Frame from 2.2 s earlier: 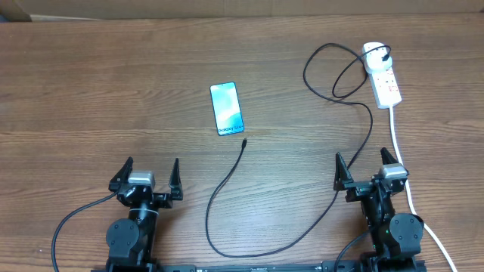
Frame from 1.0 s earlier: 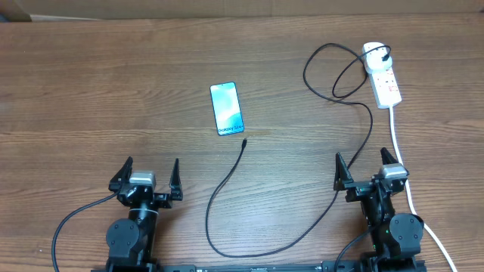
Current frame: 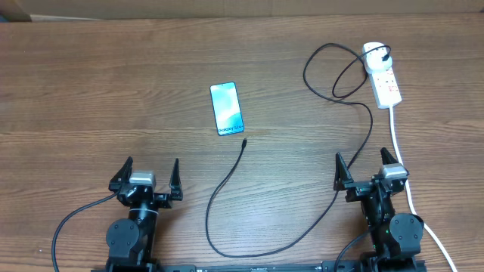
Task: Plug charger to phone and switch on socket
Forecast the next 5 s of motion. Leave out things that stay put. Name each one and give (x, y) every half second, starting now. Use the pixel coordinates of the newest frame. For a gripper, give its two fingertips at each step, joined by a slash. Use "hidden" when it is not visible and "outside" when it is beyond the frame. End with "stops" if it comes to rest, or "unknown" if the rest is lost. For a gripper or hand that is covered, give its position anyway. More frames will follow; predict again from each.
robot's left gripper: (132, 158)/(174, 161) (132, 158)/(174, 161) (132, 158)/(174, 161) (147, 152)/(194, 173) (120, 162)/(177, 178) (113, 161)/(172, 176) (113, 117)/(170, 134) (140, 83)/(187, 98) (142, 78)/(188, 88) (152, 86)/(193, 91) (153, 90)/(194, 93)

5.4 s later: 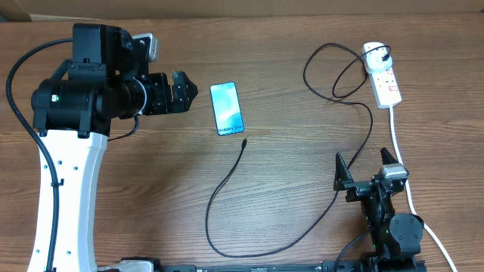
robot's left gripper: (154, 94)/(194, 91) (154, 86)/(194, 80) (156, 77)/(195, 65) (159, 75)/(201, 64) (186, 76)/(223, 66) (202, 89)/(236, 80) (209, 88)/(243, 82) (205, 91)/(239, 85) (205, 96)/(237, 87) (208, 96)/(241, 88) (209, 106)/(241, 99)

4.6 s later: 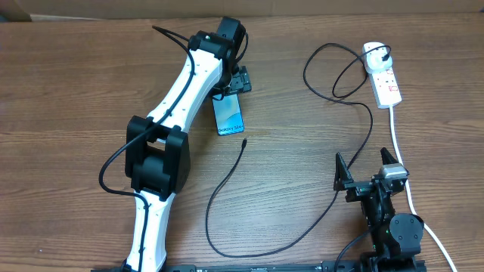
robot's left gripper: (207, 97)/(240, 89) (210, 105)/(242, 98) (209, 108)/(241, 101) (209, 110)/(241, 103) (209, 109)/(240, 103) (209, 108)/(240, 102) (209, 108)/(239, 102) stops

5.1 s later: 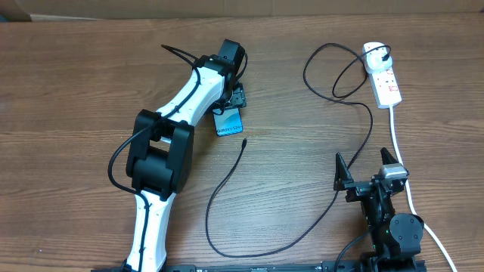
blue-screen smartphone: (226, 110) (225, 113) (230, 98) (230, 101) (229, 103) (229, 103) (229, 103) (229, 104) (228, 108) (233, 108) (239, 108)
robot's left gripper: (213, 107)/(236, 103) (212, 108)/(235, 104) (217, 96)/(241, 90) (216, 98)/(239, 92) (211, 103)/(239, 97) (211, 100)/(238, 96) (213, 102)/(239, 98) (215, 102)/(237, 99) (214, 107)/(236, 104) (220, 106)/(241, 102) (228, 110)/(248, 105)

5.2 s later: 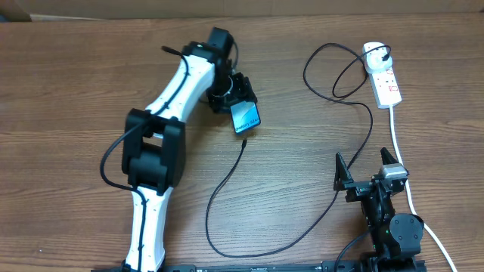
blue-screen smartphone: (241, 108) (241, 85) (240, 72) (231, 65) (231, 63) (227, 60) (226, 60) (226, 60) (227, 60) (233, 64) (241, 68)
robot's left gripper: (233, 108)/(251, 99) (235, 89)/(245, 73) (236, 80)/(240, 56) (231, 74)/(233, 48) (230, 72)/(231, 46) (226, 71)/(227, 44) (226, 71)/(227, 44) (226, 71)/(227, 44) (226, 71)/(227, 45) (236, 76)/(239, 50) (237, 77)/(240, 52)
robot's right gripper: (339, 154)/(380, 149) (339, 154)/(380, 149) (340, 154)/(381, 149) (340, 154)/(381, 149) (339, 154)/(380, 149) (339, 151)/(383, 141) (335, 162)/(383, 135) (304, 91)/(333, 69) (247, 87)/(279, 81) (234, 68)/(263, 66) (236, 72)/(259, 72)

